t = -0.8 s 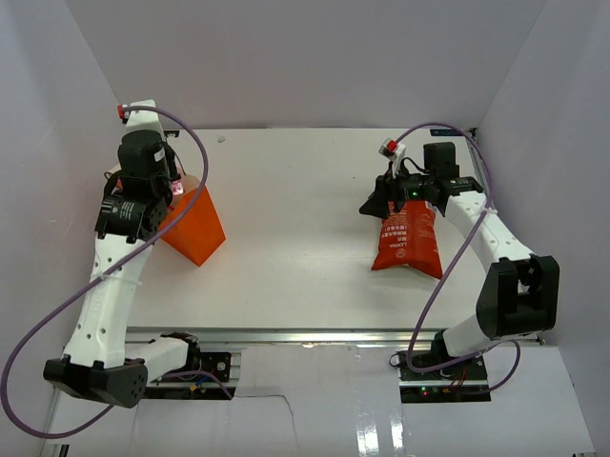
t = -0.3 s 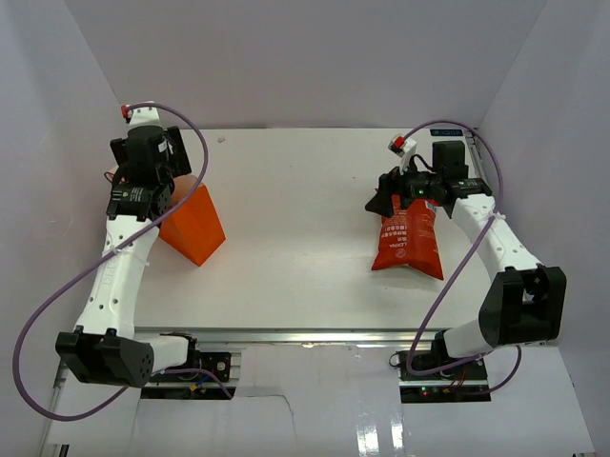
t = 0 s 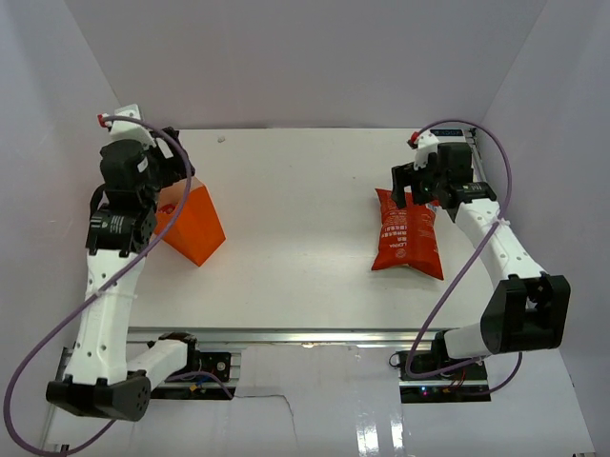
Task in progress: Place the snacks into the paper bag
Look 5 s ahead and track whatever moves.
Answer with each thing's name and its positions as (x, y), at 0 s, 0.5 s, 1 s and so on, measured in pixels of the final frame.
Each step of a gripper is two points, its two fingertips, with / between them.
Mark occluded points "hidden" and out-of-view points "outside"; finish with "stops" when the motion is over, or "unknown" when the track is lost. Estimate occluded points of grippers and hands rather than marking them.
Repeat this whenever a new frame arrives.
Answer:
red chip bag: (408, 232) (408, 232) (407, 234) (410, 237) (388, 236) (373, 233) (372, 230) (372, 230) (366, 240) (336, 220) (279, 164)
robot's left gripper: (146, 162)/(184, 152) (201, 198)/(229, 193) (218, 212)/(240, 206) (246, 218)/(260, 208) (303, 228)/(319, 215) (336, 212)/(350, 203) (337, 214)/(350, 208) (336, 219)/(348, 217) (338, 229)/(342, 229) (322, 216)/(324, 216) (266, 166)/(268, 165)
robot's right gripper: (393, 196)/(421, 187) (424, 191)/(450, 197) (415, 201)/(436, 216) (412, 210)/(416, 213) (397, 197)/(398, 198) (371, 206)/(371, 206) (369, 204)/(370, 204) (366, 205)/(367, 205) (361, 209)/(366, 208) (362, 204)/(370, 198) (366, 195)/(375, 187)

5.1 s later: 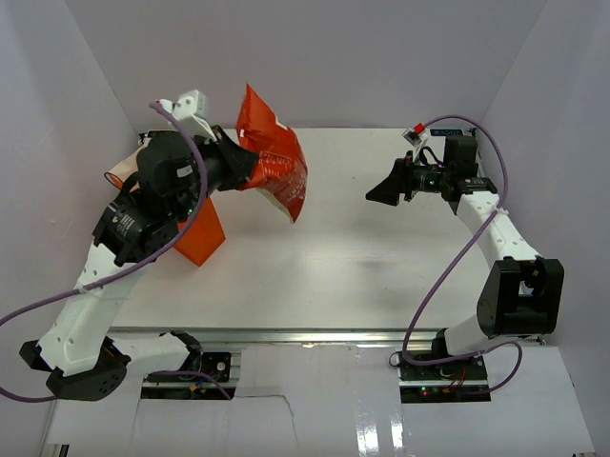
red chip bag: (272, 157) (183, 90) (113, 85) (119, 107) (116, 121) (115, 127) (145, 138) (153, 142) (157, 174) (160, 188) (160, 188)
robot's left gripper: (254, 154)/(256, 154) (173, 93)/(176, 92) (88, 79)/(92, 77) (94, 96)/(98, 94) (122, 105)/(125, 104) (115, 109)/(117, 107) (135, 119)/(137, 118) (134, 126)/(136, 124) (135, 147)/(159, 133) (180, 138)/(216, 133) (245, 215)/(266, 217)
robot's right gripper: (366, 195)/(376, 187) (366, 195)/(377, 188) (368, 196)/(379, 190) (368, 197)/(380, 191) (372, 199)/(383, 194) (379, 200)/(391, 196) (382, 199)/(394, 196) (382, 200)/(393, 197) (382, 200)/(393, 197) (389, 205)/(407, 197) (417, 199)/(444, 185)

